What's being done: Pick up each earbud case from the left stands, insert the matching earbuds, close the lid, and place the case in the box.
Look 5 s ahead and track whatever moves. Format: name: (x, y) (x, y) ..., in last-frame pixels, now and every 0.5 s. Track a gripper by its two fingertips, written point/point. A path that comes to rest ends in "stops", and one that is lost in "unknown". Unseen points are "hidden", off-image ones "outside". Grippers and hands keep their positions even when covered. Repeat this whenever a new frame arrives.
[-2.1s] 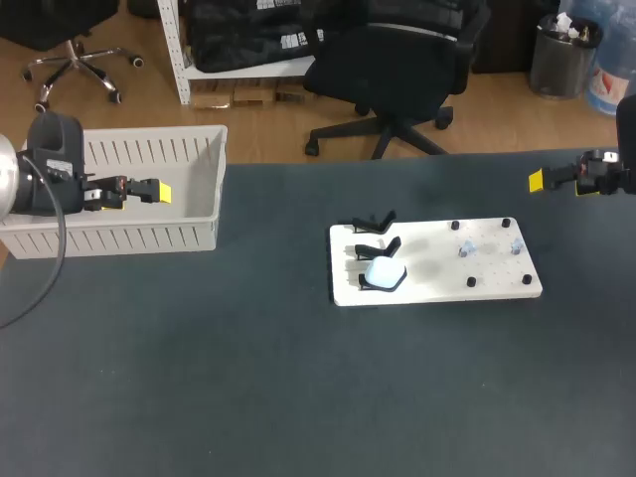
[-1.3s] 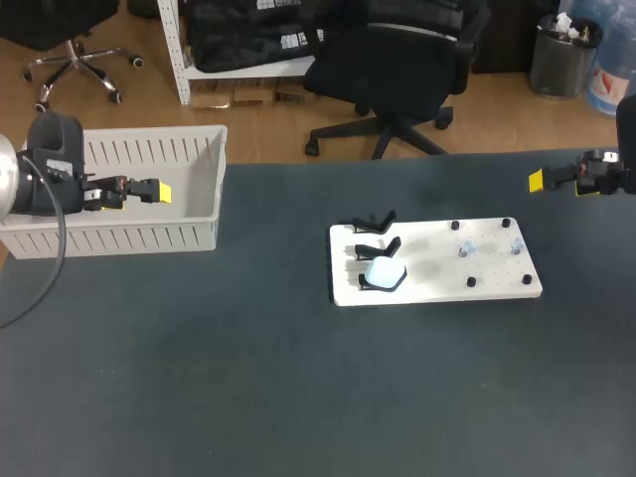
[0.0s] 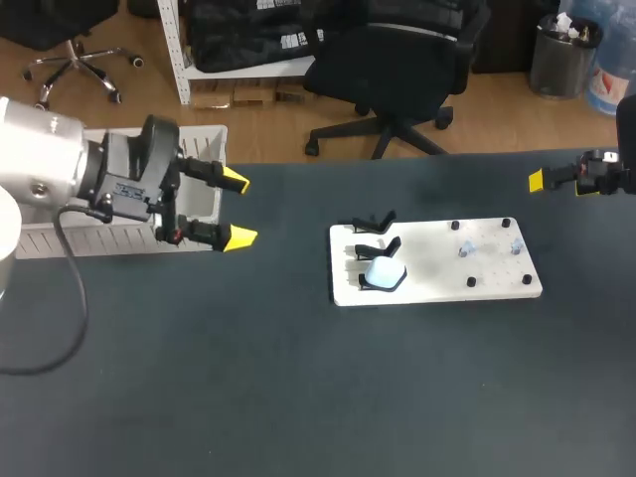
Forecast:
robot's left gripper: (245, 186)/(252, 234) (287, 216)/(279, 263) (321, 236)/(314, 280) (339, 256)/(336, 291) (357, 259)/(356, 290) (365, 262)/(365, 288) (370, 262)/(371, 283) (375, 263)/(376, 284) (380, 263)/(381, 282) stops

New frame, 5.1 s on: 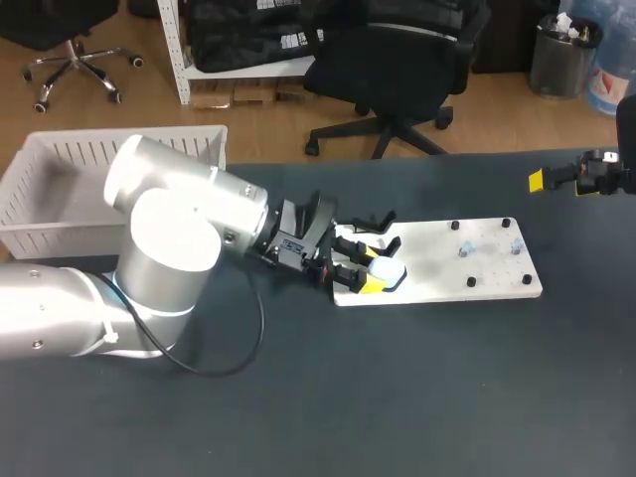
light blue earbud case: (385, 272) (385, 271) (376, 236) (355, 218) (356, 218) (369, 227) (381, 235) (386, 238) stops
robot's left gripper: (382, 266)/(383, 284) (384, 271)/(384, 282) (377, 239)/(377, 250) (358, 217)/(359, 229) (357, 217)/(358, 229) (371, 223)/(371, 236) (391, 234)/(390, 247) stops
robot's right gripper: (535, 186)/(578, 190) (535, 186)/(578, 190) (535, 186)/(578, 190) (535, 186)/(578, 190) (535, 186)/(578, 190) (519, 185)/(561, 181) (498, 216)/(538, 202) (460, 233)/(502, 218) (427, 249)/(471, 232) (406, 259)/(450, 242) (391, 254)/(436, 239)

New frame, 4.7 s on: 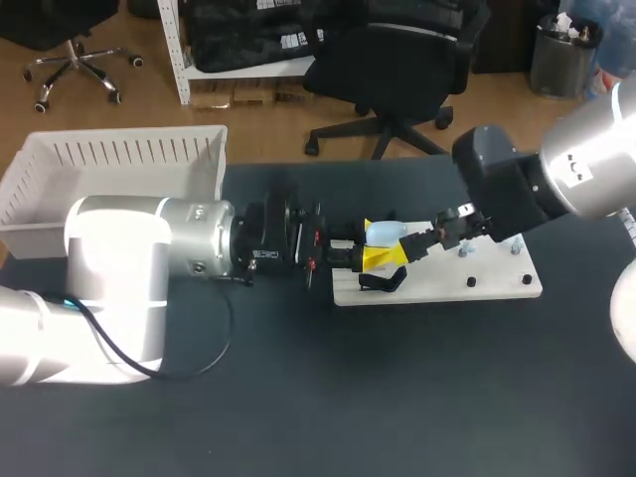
light blue earbud case: (387, 240) (387, 240) (387, 240) (388, 235) (383, 237) (378, 239) (377, 244) stops
robot's left gripper: (391, 237)/(391, 250) (392, 237)/(391, 250) (392, 237)/(391, 250) (392, 236)/(391, 250) (392, 236)/(391, 250) (388, 242)/(388, 255) (379, 250)/(379, 265) stops
robot's right gripper: (400, 257)/(444, 241) (390, 251)/(434, 237) (391, 247)/(436, 234) (393, 230)/(438, 216) (459, 205)/(507, 184) (496, 234)/(546, 202) (508, 250)/(556, 221) (512, 249)/(541, 233) (510, 248)/(535, 238) (512, 247)/(533, 239) (514, 248)/(531, 241)

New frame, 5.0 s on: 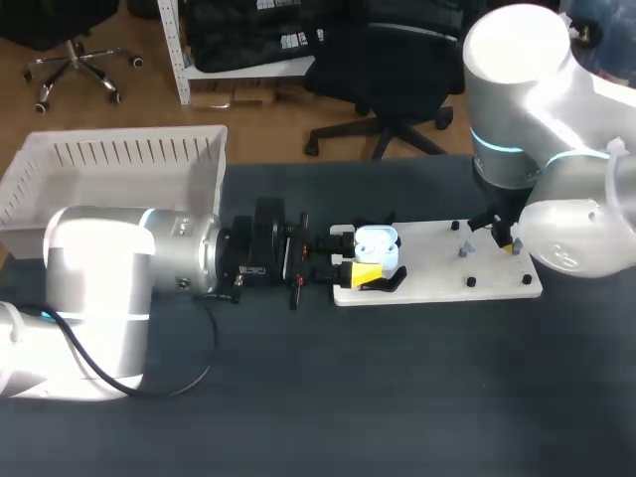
light blue earbud: (517, 245) (517, 245) (518, 245) (519, 230) (490, 224) (455, 223) (417, 229) (403, 237) (399, 235) (389, 237) (379, 235)
robot's right gripper: (514, 248)/(531, 241) (516, 250)/(528, 245) (517, 247)/(526, 243) (517, 234)/(527, 230) (484, 227)/(496, 223) (430, 227)/(443, 222) (414, 233)/(427, 230) (401, 241)/(416, 242) (399, 241)/(413, 243) (395, 241)/(409, 244) (378, 239)/(391, 241)

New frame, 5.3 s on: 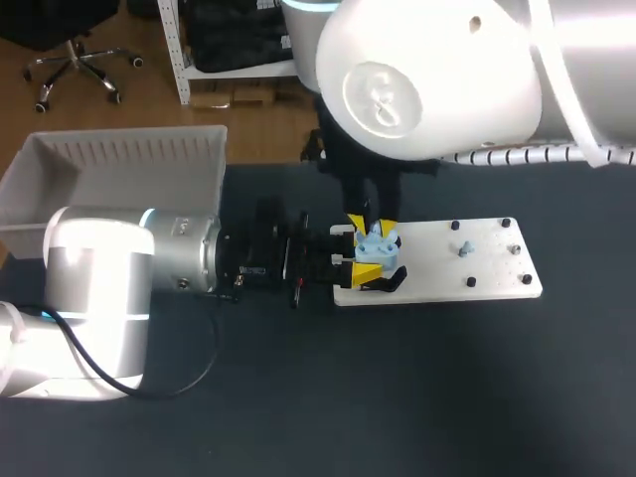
light blue earbud: (375, 230) (374, 230) (373, 231) (373, 233) (373, 237) (376, 239) (377, 240) (379, 240) (379, 242) (375, 245) (369, 247)
robot's right gripper: (375, 232)/(388, 234) (372, 231)/(384, 234) (375, 230)/(387, 235) (372, 235)/(383, 240) (377, 239)/(388, 243) (379, 239)/(390, 244) (380, 240)/(391, 244) (382, 240)/(393, 245) (384, 241)/(395, 246) (381, 248)/(392, 253) (367, 240)/(398, 253)

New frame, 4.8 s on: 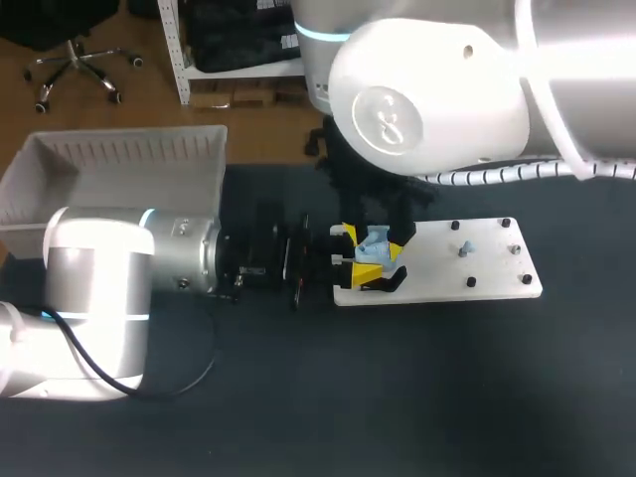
light blue earbud: (468, 247) (468, 247) (468, 247) (468, 247) (468, 247) (468, 247) (468, 247) (468, 247) (469, 248) (469, 244) (479, 226)
robot's right gripper: (367, 245)/(396, 257) (400, 218)/(447, 232) (463, 213)/(523, 223) (468, 238)/(513, 243) (462, 245)/(495, 247) (455, 244)/(482, 246) (461, 247)/(483, 250) (462, 248)/(481, 251) (465, 251)/(479, 253) (466, 250)/(476, 252) (477, 226)/(487, 227)

